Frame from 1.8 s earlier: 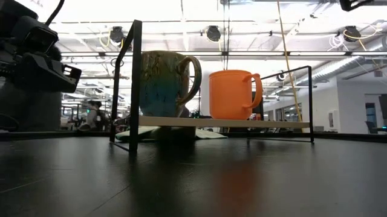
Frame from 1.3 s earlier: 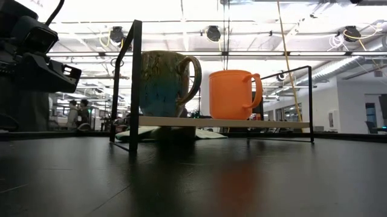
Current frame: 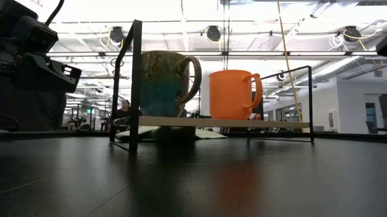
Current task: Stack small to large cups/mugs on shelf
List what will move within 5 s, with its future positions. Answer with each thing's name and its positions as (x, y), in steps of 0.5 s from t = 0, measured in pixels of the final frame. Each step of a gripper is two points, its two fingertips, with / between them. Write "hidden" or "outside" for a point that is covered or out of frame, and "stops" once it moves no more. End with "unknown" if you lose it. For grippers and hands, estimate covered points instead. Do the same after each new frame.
right gripper: (386, 42)/(377, 49) (386, 50)/(379, 57) (386, 54)/(380, 61) (386, 52)/(376, 60) (382, 51)/(367, 58) (371, 42)/(357, 48) (360, 32)/(347, 26) (360, 54)/(344, 40) (359, 63)/(344, 48) (366, 45)/(343, 39) (371, 27)/(342, 29)

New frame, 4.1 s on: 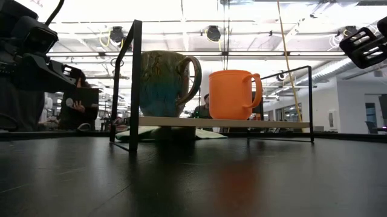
clear glass mug: hidden hidden (379, 26) (367, 25) (354, 23) (322, 18) (301, 24) (283, 32) (270, 43) (265, 56) (265, 70)
right gripper: (359, 63)/(344, 48) (367, 40)/(343, 36) (370, 26)/(342, 28) (364, 24)/(342, 26) (358, 22)/(342, 24) (330, 11)/(330, 34) (308, 16)/(308, 35) (289, 25)/(285, 34) (272, 38)/(268, 37) (258, 58)/(260, 46) (257, 70)/(257, 60)

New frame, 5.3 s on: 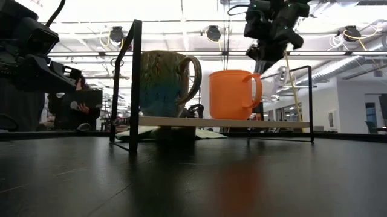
clear glass mug: (265, 79) (264, 84) (263, 87) (264, 89) (265, 93) (265, 96) (266, 99) stops
right gripper: (258, 76)/(255, 69) (259, 80)/(254, 73) (258, 83)/(253, 77) (259, 85)/(253, 78) (259, 89)/(253, 82) (258, 94)/(253, 85) (258, 98)/(253, 88) (258, 98)/(253, 88) (258, 98)/(253, 88) (258, 99)/(252, 90) (256, 100)/(251, 91)

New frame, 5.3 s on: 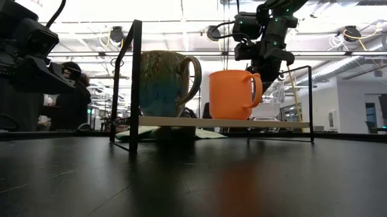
left gripper: (76, 89)/(79, 78) (76, 89)/(79, 78) (76, 89)/(79, 78) (76, 89)/(79, 78) (76, 89)/(79, 77) (85, 80)/(81, 68) (91, 71)/(82, 62) (92, 70)/(82, 60) (92, 69)/(82, 60) (92, 67)/(82, 60) (98, 57)/(82, 55)
right gripper: (255, 101)/(250, 92) (254, 101)/(249, 93) (258, 80)/(258, 66) (262, 58)/(266, 39) (293, 54)/(287, 40) (298, 38)/(305, 49) (307, 30)/(306, 52) (317, 36)/(308, 58) (320, 38)/(309, 61) (320, 37)/(309, 61) (320, 32)/(308, 56)

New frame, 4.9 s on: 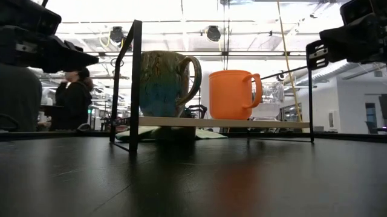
left gripper: (99, 60)/(82, 55) (98, 46)/(83, 54) (93, 33)/(79, 48) (82, 40)/(77, 55) (81, 46)/(76, 60) (82, 51)/(76, 64) (83, 55)/(76, 67) stops
right gripper: (320, 34)/(308, 57) (318, 25)/(308, 51) (323, 18)/(309, 47) (324, 27)/(310, 53) stops

